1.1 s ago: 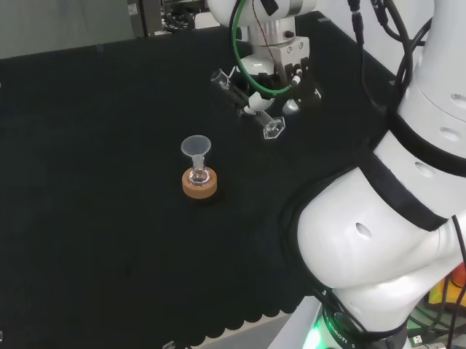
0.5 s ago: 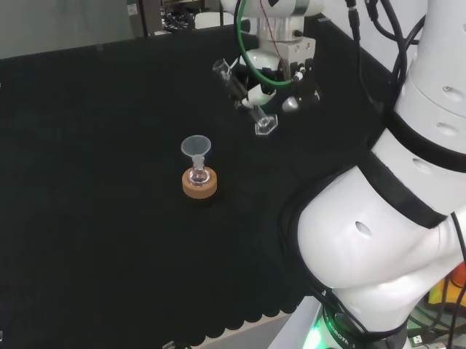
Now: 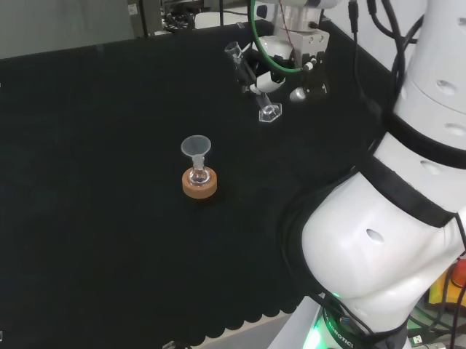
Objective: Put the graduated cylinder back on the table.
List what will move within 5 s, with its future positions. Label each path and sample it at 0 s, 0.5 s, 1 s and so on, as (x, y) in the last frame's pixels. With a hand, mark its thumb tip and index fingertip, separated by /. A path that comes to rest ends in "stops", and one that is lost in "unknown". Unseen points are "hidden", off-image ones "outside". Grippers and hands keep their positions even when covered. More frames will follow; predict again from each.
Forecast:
clear glass graduated cylinder: (252, 81) (228, 97) (216, 101) (212, 104) (212, 107) stops
white and black robot hand: (244, 90)/(237, 72) (221, 105)/(214, 88) (210, 109)/(203, 92) (206, 111)/(201, 94) (206, 114)/(202, 97) (205, 115)/(201, 99) (205, 116)/(200, 100) (207, 116)/(201, 100) (210, 116)/(203, 100) (207, 117)/(199, 98) (213, 109)/(209, 83)

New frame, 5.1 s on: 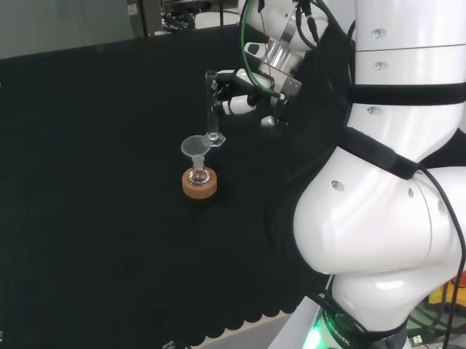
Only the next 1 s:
white and black robot hand: (215, 108)/(211, 80) (228, 96)/(226, 65) (242, 84)/(242, 49)

